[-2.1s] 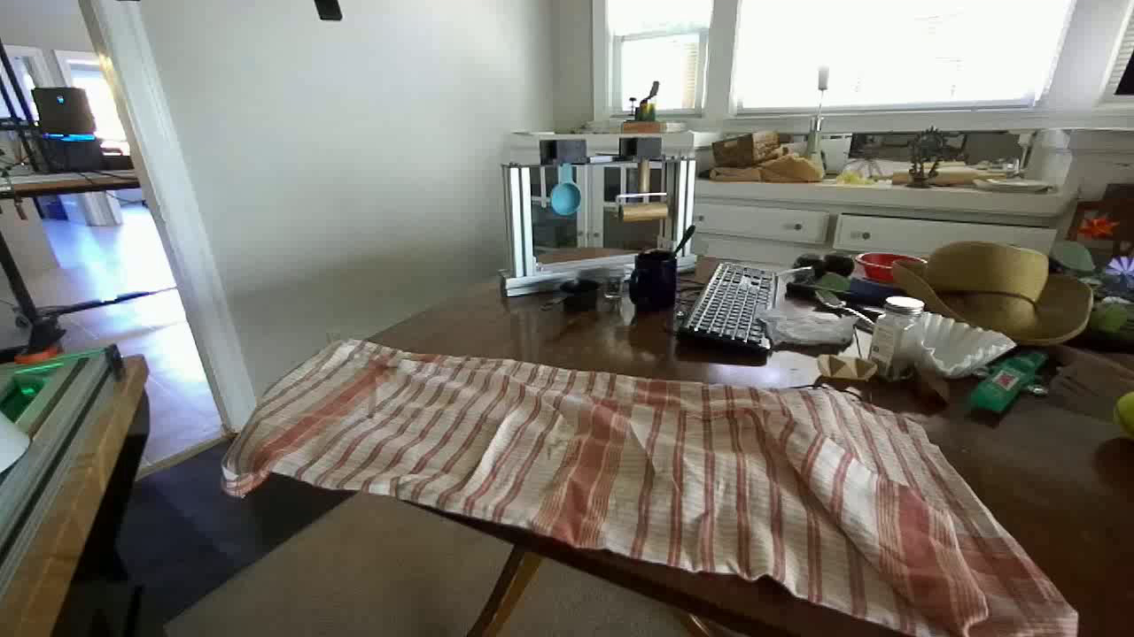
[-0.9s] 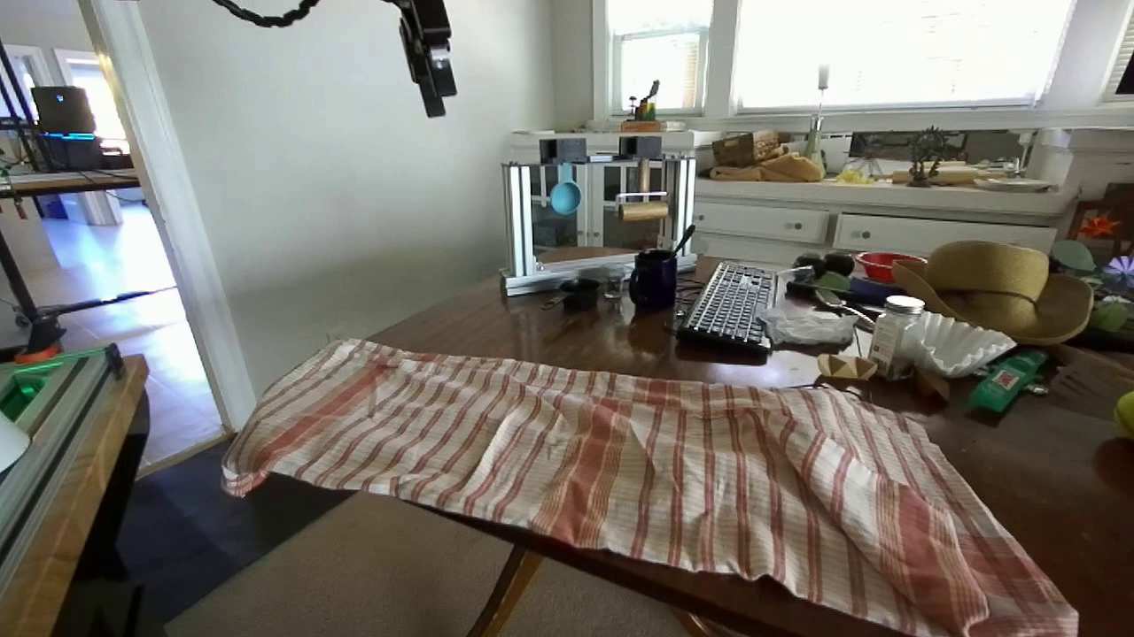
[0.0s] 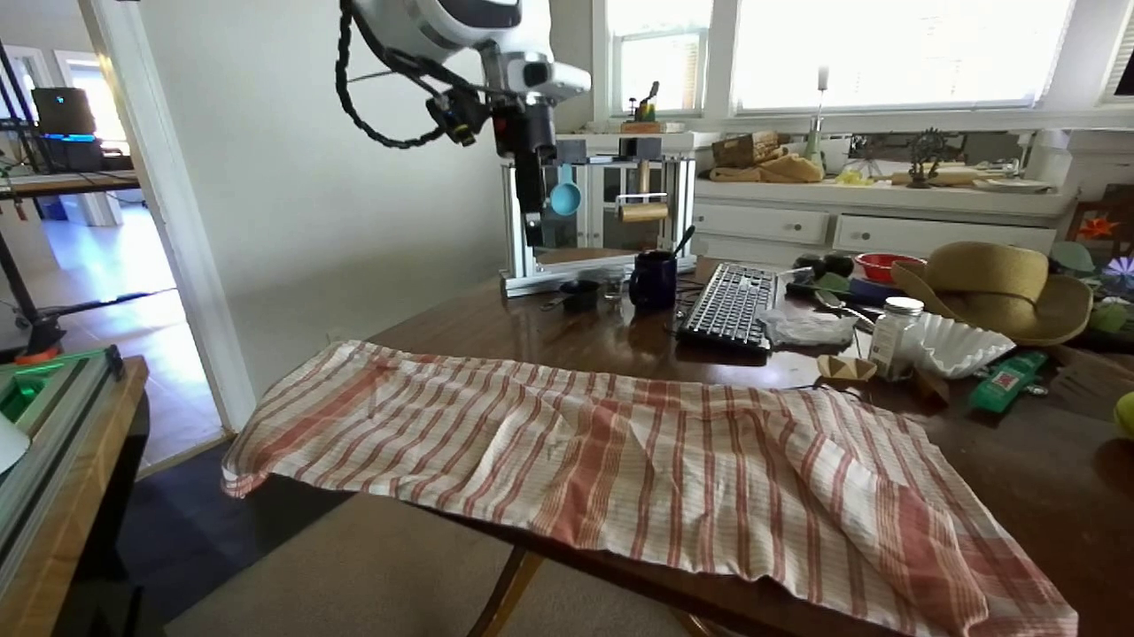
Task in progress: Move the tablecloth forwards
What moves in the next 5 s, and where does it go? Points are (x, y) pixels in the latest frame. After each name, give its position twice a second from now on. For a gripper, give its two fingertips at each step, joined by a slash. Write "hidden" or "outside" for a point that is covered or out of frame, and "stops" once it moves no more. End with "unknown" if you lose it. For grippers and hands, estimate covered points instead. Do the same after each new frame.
red and white striped tablecloth: (645, 469) (645, 469) (645, 469) (645, 469) (645, 469) (645, 469) (645, 469) (645, 469) (646, 463) (647, 457) (645, 434)
gripper: (538, 245)/(538, 245) (547, 320)/(556, 313) (549, 328)/(560, 320) (559, 342)/(569, 332) (566, 368)/(576, 357) (570, 377)/(579, 368) (570, 387)/(579, 379) (571, 390)/(579, 384) (575, 389)/(578, 387) (582, 378)/(582, 378) (606, 334)/(606, 334)

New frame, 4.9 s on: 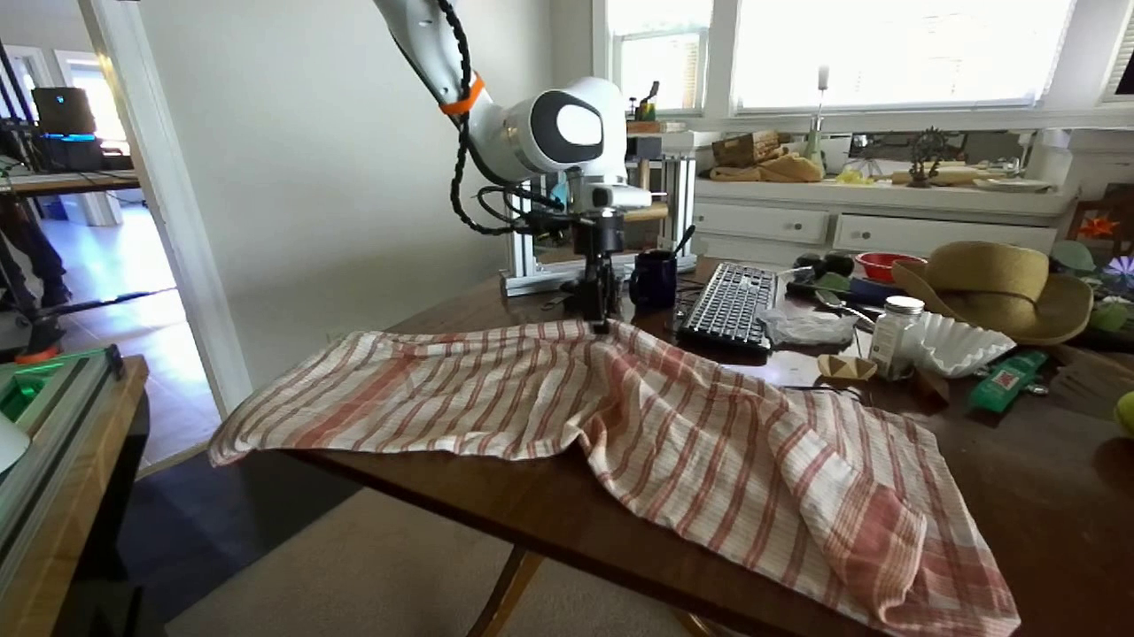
red and white striped tablecloth: (645, 437) (645, 415) (647, 411) stops
gripper: (603, 340)/(604, 340) (622, 306)/(622, 306) (639, 304)/(639, 303) (654, 299)/(654, 299) (665, 298)/(669, 292) (699, 319)/(715, 306) (739, 366)/(736, 337) (803, 371)/(770, 339) (824, 360)/(781, 329) (884, 391)/(827, 355) (915, 441)/(860, 392)

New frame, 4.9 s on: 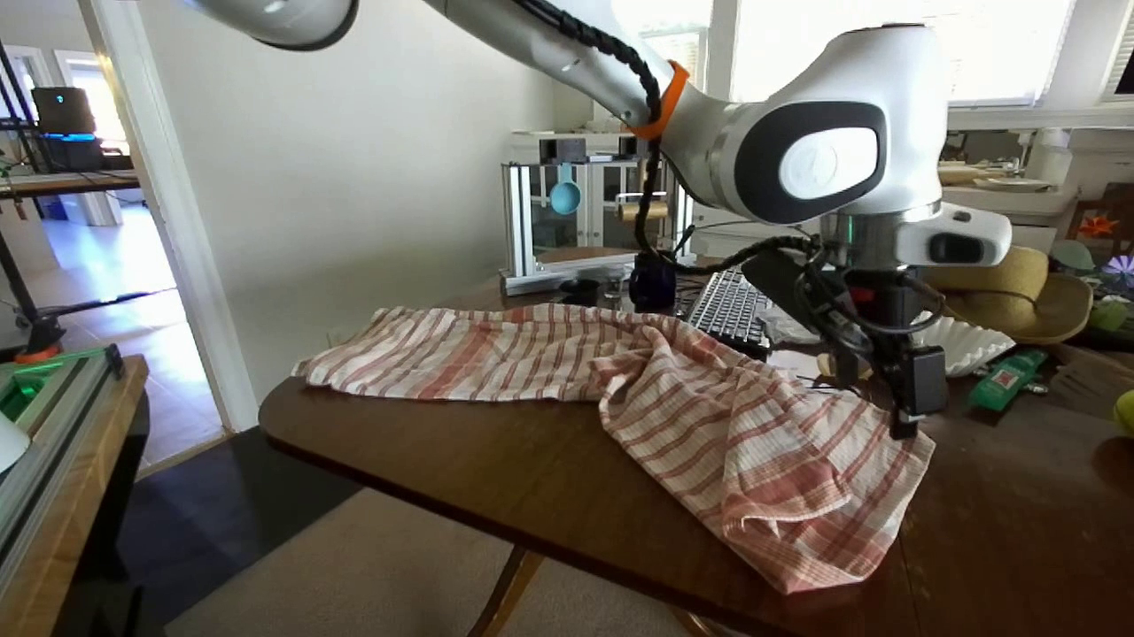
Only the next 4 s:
red and white striped tablecloth: (652, 405) (652, 405) (652, 405) (652, 405) (650, 398) (650, 390) (652, 386) stops
gripper: (905, 437)/(850, 390) (920, 443)/(868, 395) (895, 446)/(861, 412) (878, 445)/(872, 438) (865, 407)/(864, 406) (879, 369)/(878, 368) (893, 349)/(892, 348) (919, 321)/(913, 313) (931, 314)/(906, 290)

